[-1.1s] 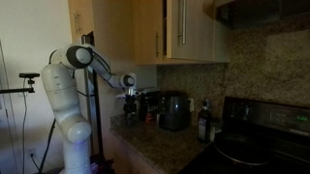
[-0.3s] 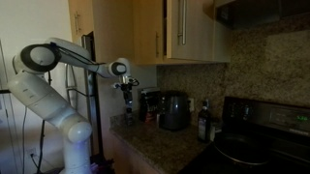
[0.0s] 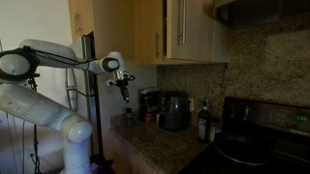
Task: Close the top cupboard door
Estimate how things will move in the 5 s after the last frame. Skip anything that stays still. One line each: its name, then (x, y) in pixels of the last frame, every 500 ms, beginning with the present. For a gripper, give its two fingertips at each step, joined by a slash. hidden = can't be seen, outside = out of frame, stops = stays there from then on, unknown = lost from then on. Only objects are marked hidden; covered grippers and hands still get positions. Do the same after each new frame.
wooden cupboard door with metal handle: (191, 29) (191, 29) (191, 29) (191, 29) (191, 29) (191, 29) (191, 29) (191, 29) (189, 29) (182, 30) (178, 30)
gripper: (129, 102)/(126, 100) (128, 90)/(128, 86) (111, 73)/(116, 66) (118, 66)/(124, 56) (116, 56)/(124, 42) (121, 48)/(131, 29) (117, 37)/(130, 11) (156, 38)/(166, 10) (179, 48)/(191, 24) (164, 54)/(176, 37) (147, 53)/(157, 40)

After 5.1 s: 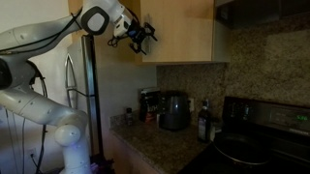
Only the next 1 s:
gripper: (147, 54)/(156, 41) (150, 59)/(160, 47) (157, 58)/(163, 48)

